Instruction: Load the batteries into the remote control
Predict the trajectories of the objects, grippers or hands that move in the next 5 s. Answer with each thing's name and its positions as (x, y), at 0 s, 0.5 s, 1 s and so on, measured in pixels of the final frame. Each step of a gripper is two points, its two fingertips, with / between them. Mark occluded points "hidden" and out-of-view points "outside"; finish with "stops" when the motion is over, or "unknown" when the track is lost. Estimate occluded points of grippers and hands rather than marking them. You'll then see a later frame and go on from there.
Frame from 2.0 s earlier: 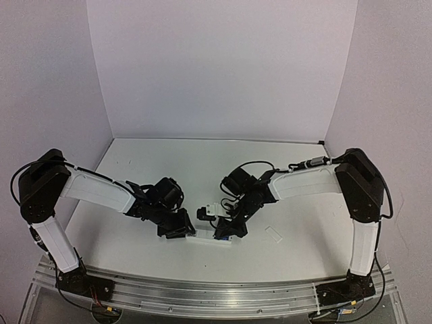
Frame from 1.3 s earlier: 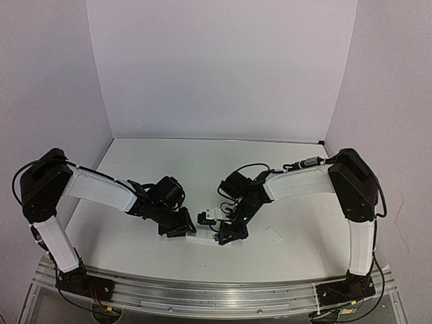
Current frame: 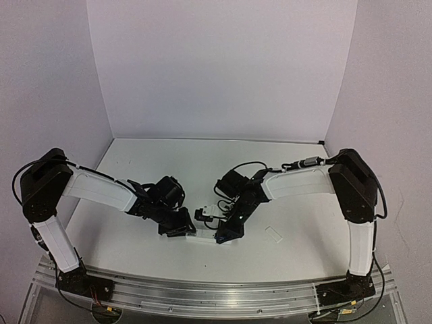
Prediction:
robot's right gripper: (219, 241)/(219, 236) (215, 235)/(216, 230) (208, 226)/(214, 211) (215, 213)/(239, 217) (220, 226)/(242, 233) (214, 229)/(235, 237) (214, 234)/(234, 240) (214, 234)/(231, 240) (216, 235)/(231, 240) (216, 236)/(231, 240) (222, 239)/(230, 241)

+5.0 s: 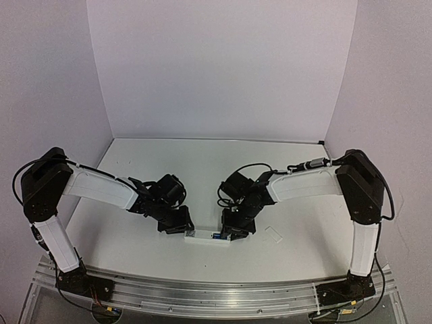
white battery cover: (273, 234) (273, 234) (273, 234) (273, 234) (273, 234) (273, 234) (273, 234) (272, 235) (269, 235) (254, 234) (238, 234)
robot's left gripper: (184, 231)/(193, 229) (184, 230)/(193, 229) (183, 230)/(193, 229) (176, 225)/(198, 223) (164, 199)/(189, 193) (142, 203)/(167, 195) (141, 206)/(166, 198) (141, 207)/(166, 198) (144, 216)/(169, 208) (157, 229)/(180, 222) (166, 236)/(186, 229)
robot's right gripper: (222, 239)/(230, 241) (220, 237)/(230, 238) (220, 216)/(244, 215) (264, 215)/(290, 208) (268, 232)/(290, 223) (267, 236)/(282, 229) (271, 238)/(283, 232) (271, 239)/(276, 236) (271, 238)/(274, 235) (255, 236)/(257, 233) (242, 239)/(243, 235)

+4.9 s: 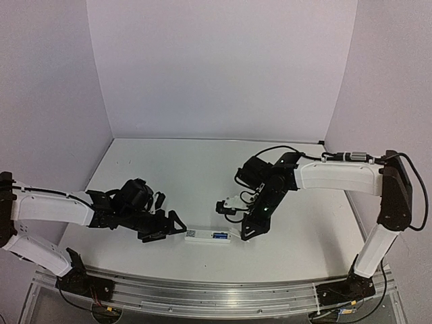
white battery cover: (238, 234) (235, 233) (231, 234) (228, 235) (227, 236) (225, 236) stops
robot's left gripper: (165, 236)/(185, 229) (171, 239)/(189, 234) (175, 236)/(190, 232) (180, 235)/(191, 231) (182, 237)/(191, 233) (182, 237)/(191, 234) (183, 237)/(191, 234) stops
robot's right gripper: (243, 238)/(244, 234) (241, 237)/(241, 233) (235, 237)/(236, 233) (232, 236)/(232, 232) (230, 236)/(230, 232) (227, 237)/(226, 233) (227, 236)/(227, 232) (227, 237)/(227, 232) (227, 239)/(227, 231) stops

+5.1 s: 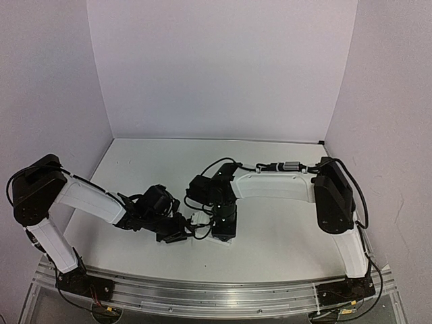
robot's left gripper: (186, 237)/(194, 233) (185, 237)/(193, 233) (176, 227)/(190, 224) (176, 223)/(189, 220) (182, 225)/(192, 223) (183, 226)/(191, 224) (183, 227)/(191, 226) (185, 229)/(192, 227) stops
robot's right gripper: (224, 240)/(225, 230) (222, 229)/(230, 220) (242, 231)/(258, 231) (230, 226)/(242, 231) (228, 234)/(239, 238) (226, 234)/(234, 237) stops

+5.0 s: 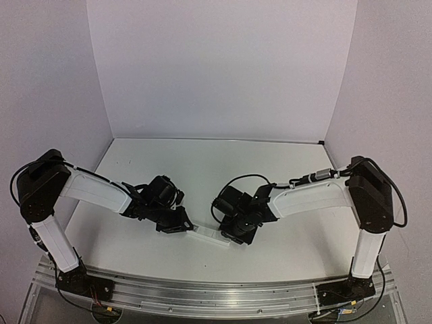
robot's left gripper: (187, 229)/(192, 228) (186, 229)/(192, 228) (186, 229)/(191, 228) (186, 229)/(191, 229) (187, 229)/(191, 229) (187, 230)/(191, 229) (186, 229)/(190, 229) (186, 229)/(191, 229) (183, 229)/(193, 228) (173, 201)/(200, 198) (125, 210)/(150, 200)
robot's right gripper: (226, 236)/(231, 239) (226, 236)/(232, 240) (228, 237)/(233, 240) (225, 238)/(231, 240) (225, 239)/(230, 242) (224, 239)/(229, 241) (225, 240)/(230, 241) (221, 236)/(231, 239) (223, 228)/(248, 225) (217, 245)/(228, 222) (220, 243)/(227, 226)

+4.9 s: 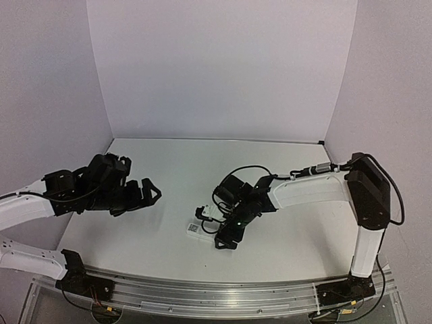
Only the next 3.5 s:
white remote control: (209, 235) (208, 235) (204, 209) (196, 170) (194, 156) (194, 161) (187, 201) (182, 234)
white battery cover: (221, 236) (220, 237) (214, 216) (206, 184) hidden hidden hidden hidden
robot's left gripper: (134, 203)/(160, 195) (120, 213)/(144, 202) (127, 198)/(151, 190) (178, 170)/(193, 166) (192, 154)/(197, 150) (195, 154)/(197, 151) (180, 214)/(189, 211) (168, 230)/(194, 226)
robot's right gripper: (218, 246)/(225, 226) (217, 245)/(222, 232) (214, 238)/(219, 234) (201, 179)/(204, 183) (200, 171)/(200, 175) (204, 171)/(203, 178) (267, 188)/(291, 194) (288, 199)/(315, 201)

